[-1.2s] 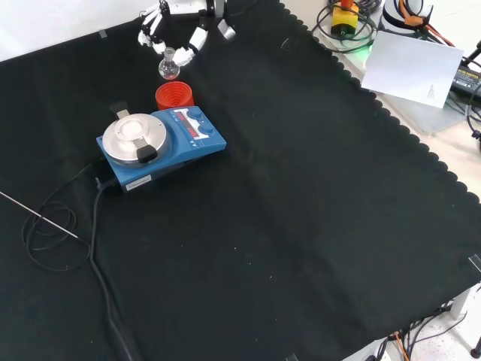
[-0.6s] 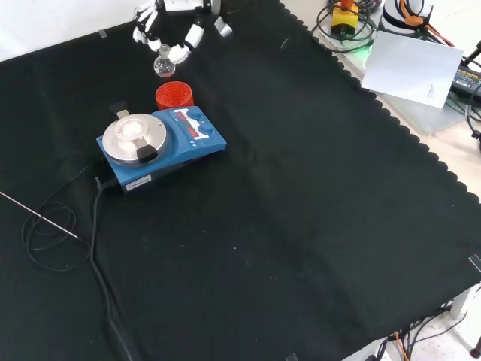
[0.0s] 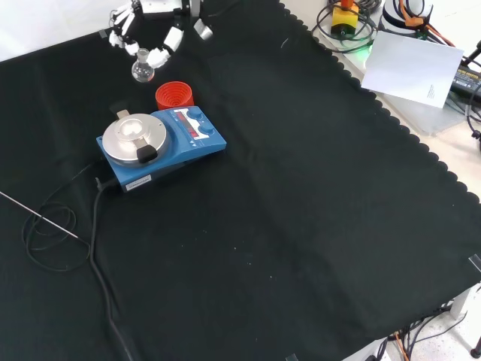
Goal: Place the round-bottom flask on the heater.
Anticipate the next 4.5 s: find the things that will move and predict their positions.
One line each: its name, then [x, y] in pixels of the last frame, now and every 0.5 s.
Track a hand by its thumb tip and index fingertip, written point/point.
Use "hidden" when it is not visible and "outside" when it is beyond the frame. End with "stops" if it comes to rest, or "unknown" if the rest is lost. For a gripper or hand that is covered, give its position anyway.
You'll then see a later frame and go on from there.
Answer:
clear round-bottom flask: [143, 68] [130, 83] [128, 93] [127, 102] [126, 110] [128, 116] [129, 120] stops
white robot hand: [150, 62]/[135, 52] [138, 77]/[123, 68] [136, 87]/[120, 77] [135, 96]/[118, 87] [133, 104]/[116, 96] [134, 110]/[118, 102] [135, 113]/[118, 105] [135, 113]/[117, 106] [135, 111]/[113, 105] [135, 109]/[110, 104]

